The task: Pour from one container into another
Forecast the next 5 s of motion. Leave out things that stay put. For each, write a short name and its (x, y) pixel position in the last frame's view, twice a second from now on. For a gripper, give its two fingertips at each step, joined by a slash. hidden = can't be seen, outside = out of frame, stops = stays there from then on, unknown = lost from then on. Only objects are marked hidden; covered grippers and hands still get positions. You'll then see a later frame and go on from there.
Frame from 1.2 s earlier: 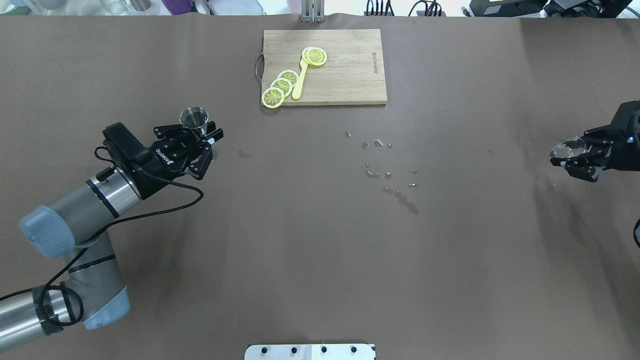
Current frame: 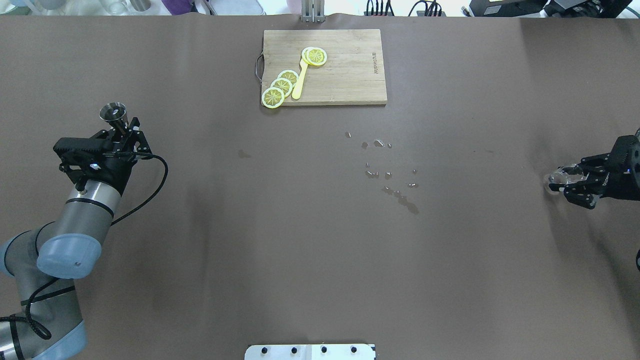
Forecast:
steel jigger: (125, 126) (119, 130) (126, 138) (131, 143) (137, 147) stops
robot's left gripper: (129, 119)/(138, 120) (118, 124)/(127, 124) (123, 134)/(131, 133) (131, 134)/(139, 133) (131, 134)/(144, 132) (130, 134)/(148, 131) (128, 134)/(150, 131) (121, 137)/(155, 131) (117, 136)/(156, 130) (102, 131)/(144, 126) (103, 126)/(146, 123)
robot's right gripper: (549, 185)/(556, 171) (553, 190)/(561, 175) (554, 191)/(562, 176) (553, 195)/(564, 172) (552, 198)/(564, 170) (561, 201)/(571, 172) (584, 201)/(594, 172) (626, 213)/(633, 183) outside outside outside

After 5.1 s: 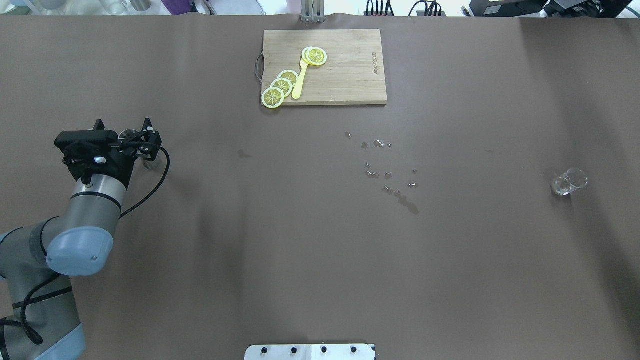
robot's left gripper: (104, 122)/(148, 121) (117, 89)/(161, 95) (127, 70)/(169, 85) (94, 62)/(133, 84) (43, 62)/(83, 85) (8, 61)/(51, 81) outside/(7, 98) outside outside outside outside

